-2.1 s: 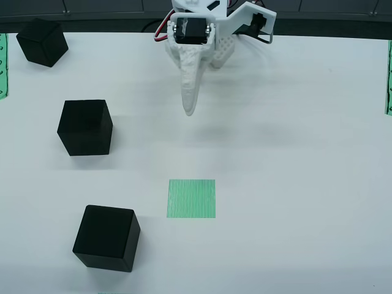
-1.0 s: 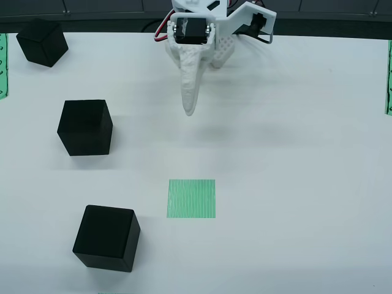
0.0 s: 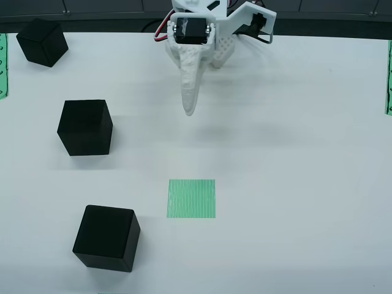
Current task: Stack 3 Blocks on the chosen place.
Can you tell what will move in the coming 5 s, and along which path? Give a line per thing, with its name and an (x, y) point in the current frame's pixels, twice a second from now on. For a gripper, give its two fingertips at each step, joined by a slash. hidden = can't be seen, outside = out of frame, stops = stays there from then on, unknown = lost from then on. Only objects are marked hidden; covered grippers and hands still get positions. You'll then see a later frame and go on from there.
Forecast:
black cube: (107, 238) (107, 238) (107, 238) (107, 238) (107, 238) (107, 238) (108, 233) (130, 216) (151, 199) (191, 180) (191, 179)
gripper: (188, 117)/(188, 117) (190, 117)/(190, 117) (153, 118)/(153, 118) (106, 169)/(92, 188) (112, 186)/(94, 229) (111, 206)/(97, 251) (119, 213)/(107, 258) (122, 212)/(114, 246) (153, 179)/(152, 212) (193, 158)/(202, 189) (195, 158)/(197, 190)

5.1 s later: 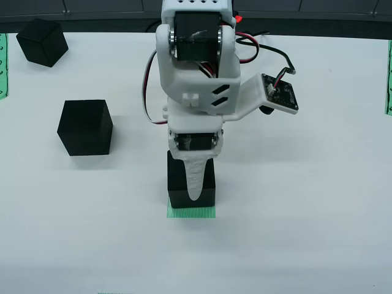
black cube: (191, 179) (192, 182) (192, 186) stops
black cube: (85, 127) (85, 127) (85, 127) (85, 127) (85, 127) (85, 127) (85, 127) (86, 126) (88, 123) (123, 128) (156, 132)
gripper: (196, 158)/(196, 190) (196, 167)/(194, 200) (197, 167)/(196, 200) (197, 165)/(197, 219) (167, 133)/(172, 182) (94, 92)/(88, 133) (87, 96)/(84, 138) (90, 109)/(89, 145) (93, 107)/(92, 135) (118, 104)/(117, 132) (158, 112)/(157, 141)

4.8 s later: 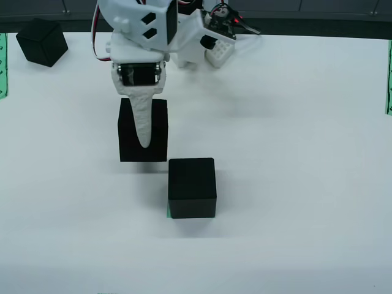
black cube: (143, 130) (175, 135) (189, 150) (191, 154) (192, 153) (192, 151) (191, 151) (191, 153) (190, 157) stops
gripper: (148, 112)/(146, 142) (178, 116)/(176, 145) (195, 133)/(194, 164) (203, 137)/(204, 169) (199, 137)/(198, 169) (194, 134)/(192, 165) (194, 134)/(191, 173) (191, 140)/(187, 181) (188, 135)/(185, 174) (152, 93)/(156, 119) (73, 53)/(77, 79)

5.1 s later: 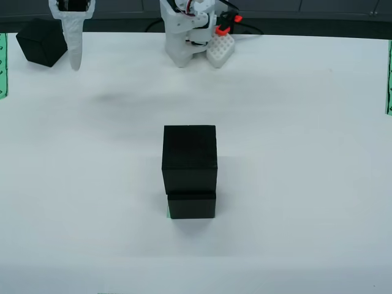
black cube: (42, 42) (42, 42) (42, 42) (42, 42) (42, 43) (41, 45) (42, 43) (39, 43) (31, 46) (21, 48) (60, 43)
gripper: (68, 46)/(73, 71) (45, 31)/(52, 57) (45, 22)/(51, 49) (54, 6)/(40, 29) (46, 24)/(21, 46) (55, 27)/(29, 50) (50, 38)/(29, 60) (47, 38)/(32, 54) (26, 48)/(13, 66) outside (43, 25)/(73, 36)

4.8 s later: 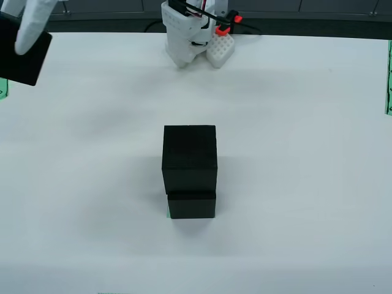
black cube: (15, 49) (127, 33) (156, 70) (171, 112) (177, 118) (182, 123) (186, 126) (188, 126) (188, 126) (187, 125) (185, 125)
gripper: outside/(9, 51) (102, 32)/(147, 38) (127, 71)/(177, 75) (143, 111)/(191, 115) (149, 113)/(197, 117) (149, 124)/(196, 129) (157, 125)/(206, 128) (157, 124)/(206, 127) (159, 127)/(206, 130) (154, 124)/(211, 130) (150, 111)/(224, 120)

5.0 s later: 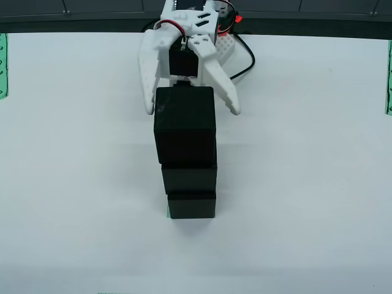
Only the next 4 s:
gripper: (150, 111)/(224, 120) (148, 72)/(228, 79) (170, 6)/(175, 4) (153, 57)/(153, 57) (177, 113)/(177, 113) (182, 118)/(182, 118) (186, 119)/(186, 118) stops

